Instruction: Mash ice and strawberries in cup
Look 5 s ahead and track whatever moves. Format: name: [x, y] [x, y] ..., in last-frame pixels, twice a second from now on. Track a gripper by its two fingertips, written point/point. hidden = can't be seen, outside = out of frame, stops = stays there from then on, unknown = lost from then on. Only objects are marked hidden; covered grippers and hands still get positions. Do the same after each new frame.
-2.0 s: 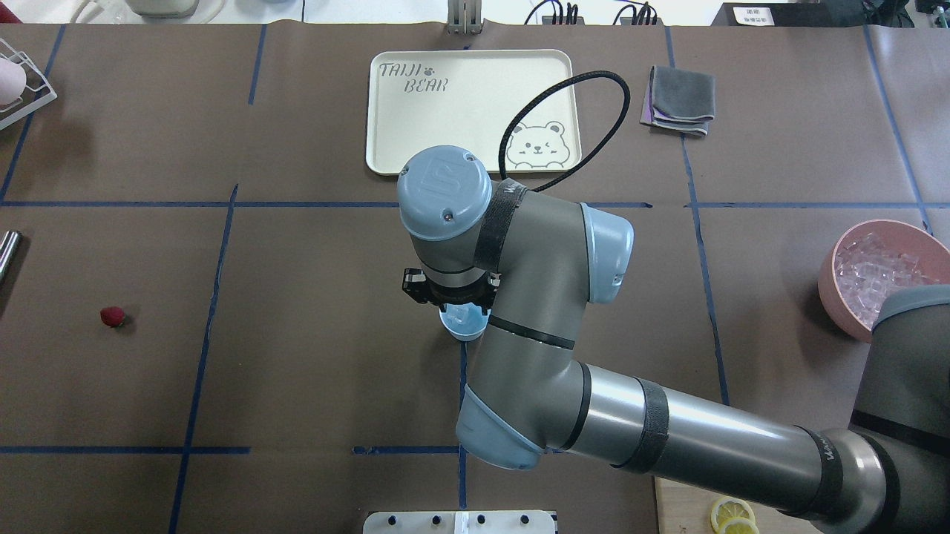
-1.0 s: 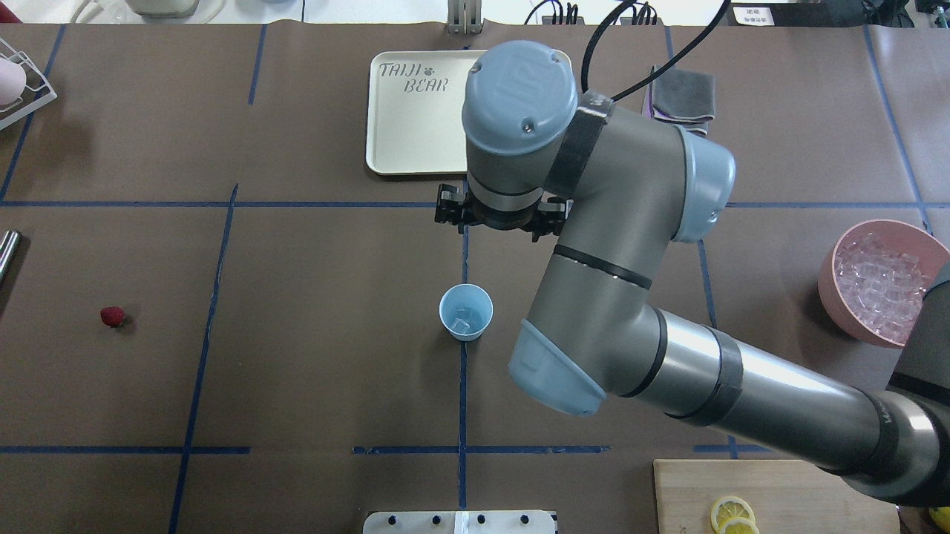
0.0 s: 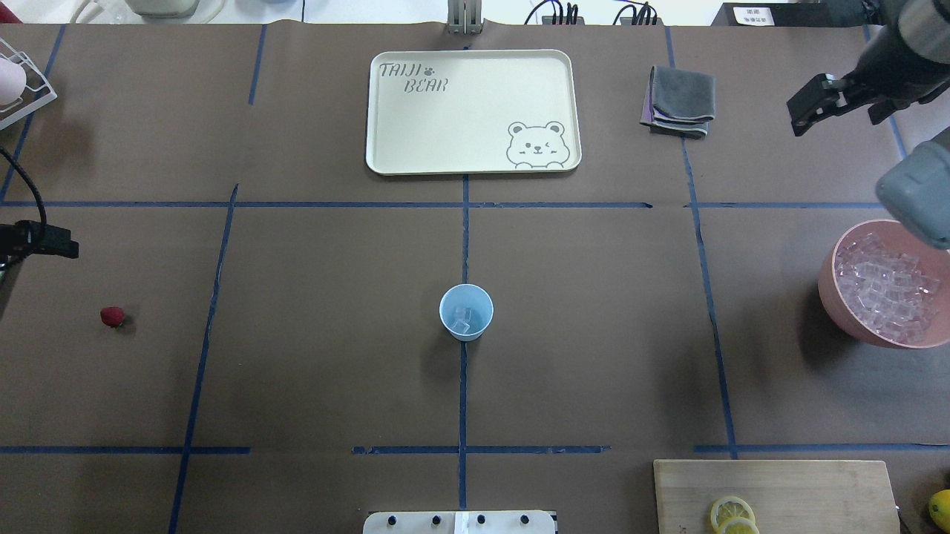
red strawberry: [113, 316] [113, 316] [113, 316] [113, 316] hidden hidden hidden [153, 313] [227, 298] [325, 278] [413, 271]
robot's left gripper: [30, 266]/[93, 262] [80, 299]/[137, 293] [83, 309]/[138, 304] [86, 312]/[138, 307] [92, 313]/[136, 309] [98, 314]/[134, 311] [112, 316]/[131, 315] [132, 315]/[152, 313] [234, 268]/[256, 264] [346, 250]/[368, 244] [404, 270]/[424, 263]
robot's right gripper: [837, 129]/[908, 117] outside outside outside outside outside outside outside outside outside outside

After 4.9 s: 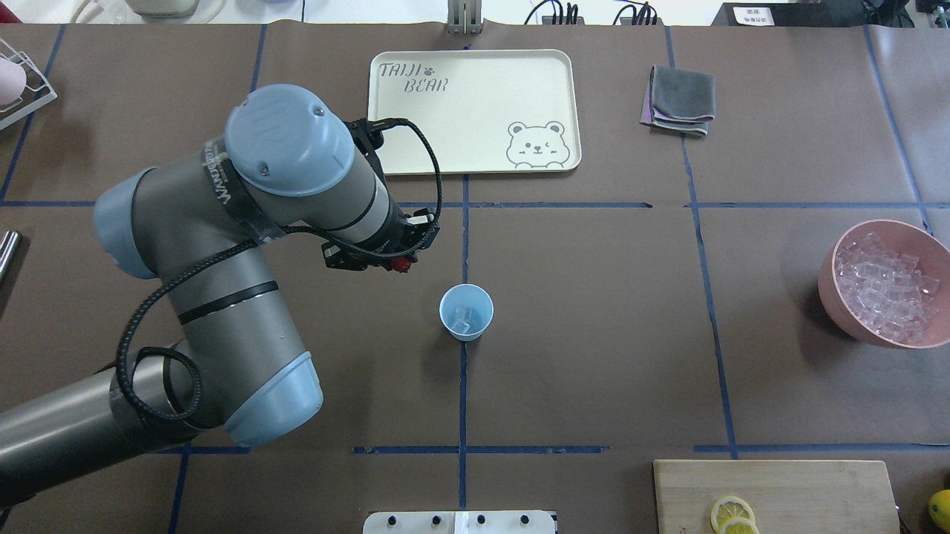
red strawberry: [401, 263] [444, 294] hidden [476, 318] stops
robot's left gripper: [391, 262]/[412, 256] [438, 296]/[458, 290] [456, 309]/[476, 303] [444, 313]/[490, 300] [422, 295]/[482, 280] [335, 263]/[398, 255] [218, 233]/[282, 234] [65, 205]/[131, 216] outside/[45, 243] outside/[15, 264] outside/[13, 265]

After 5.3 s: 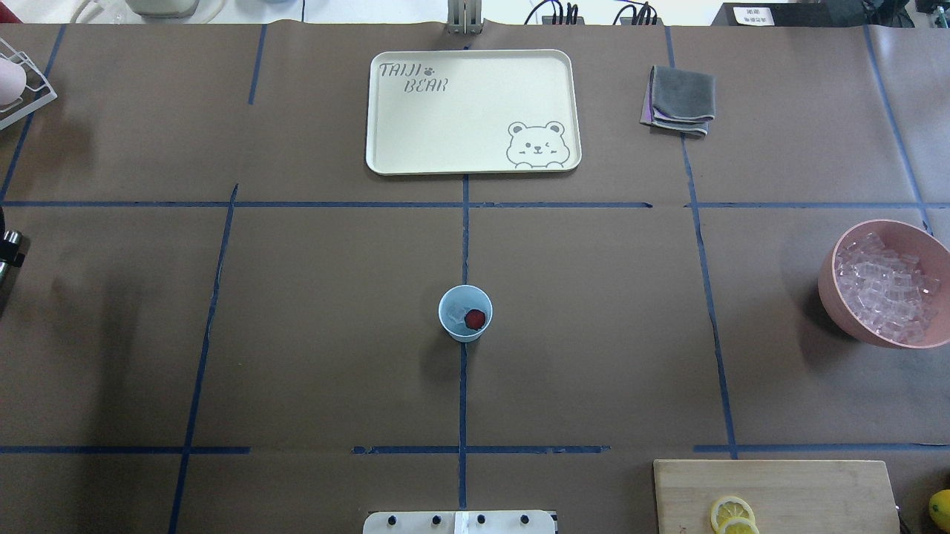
steel muddler with black tip: [3, 267] [3, 267] [3, 267] [3, 267] [3, 267] [3, 267] [3, 271] [5, 277] [15, 214] [33, 142] [100, 91]
robot's left gripper: outside/[19, 261] outside/[20, 262] outside/[23, 260] outside/[27, 256] outside/[25, 258] outside/[21, 258] outside/[14, 257] [15, 241]/[30, 242] [23, 167]/[38, 170] [34, 93]/[51, 98] [85, 42]/[100, 46]

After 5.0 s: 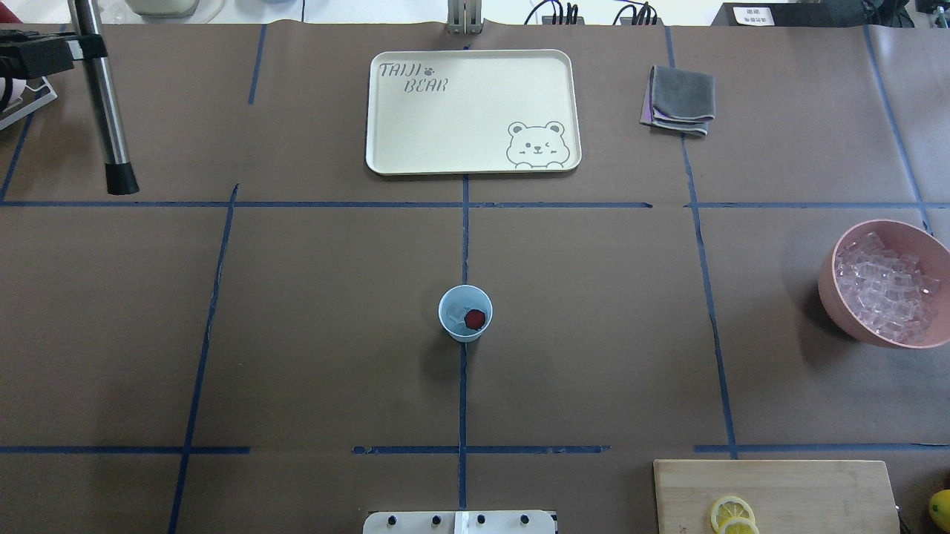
steel muddler with black tip: [102, 89] [173, 106] [283, 160] [377, 218] [434, 241] [455, 246] [461, 255] [461, 262] [461, 265] [463, 273] [465, 273]
robot's left gripper: [90, 43]/[105, 46] [204, 75]/[217, 80] [257, 115]/[273, 125] [381, 199]/[400, 212] [420, 206]/[439, 220] [450, 213]/[469, 225] [448, 223]/[466, 235] [453, 228]/[471, 239] [452, 232]/[470, 243] [455, 240]/[472, 250] [457, 241]/[475, 251]

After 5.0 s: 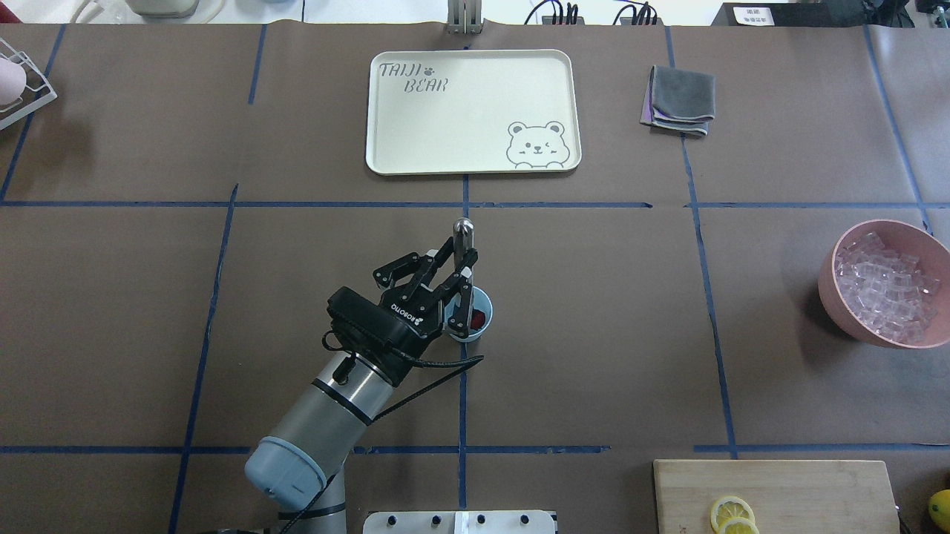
steel muddler with black tip: [465, 273] [461, 259] [452, 244] [377, 194] [248, 159] [175, 165] [89, 210] [60, 243] [33, 249] [6, 254] [0, 251]
robot's left gripper: [457, 241]/[475, 251] [457, 230]/[475, 240] [429, 197]/[449, 209] [361, 151]/[378, 161] [232, 110]/[245, 116] [129, 124]/[142, 124] [91, 175]/[104, 173] [53, 208]/[68, 207] [7, 232]/[22, 232] outside/[10, 245] outside/[6, 244]

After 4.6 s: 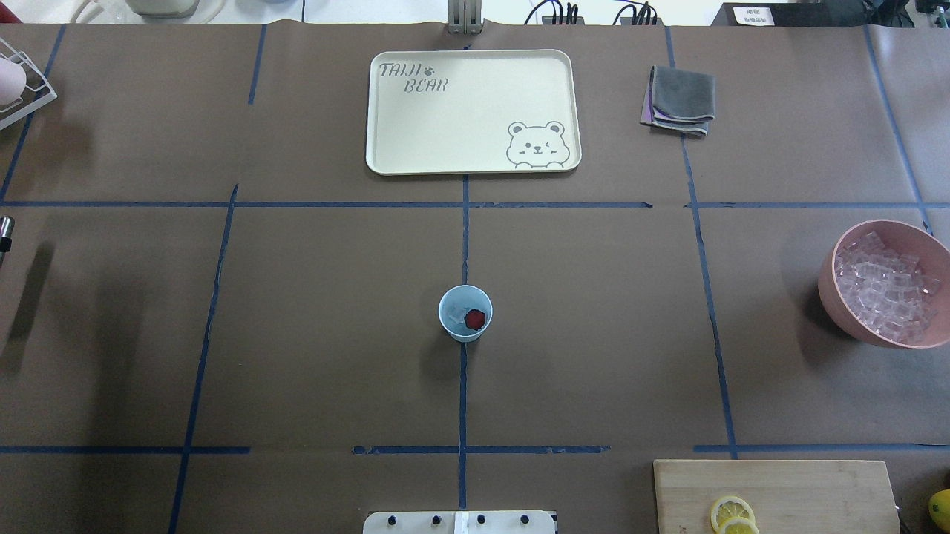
steel muddler with black tip: [0, 255] [0, 250] [2, 269] [2, 275] stops
robot's left gripper: outside/[9, 245] outside/[6, 244] outside/[12, 251] [1, 264]/[17, 265] outside/[12, 275] outside/[20, 270] outside/[6, 267] outside outside outside outside

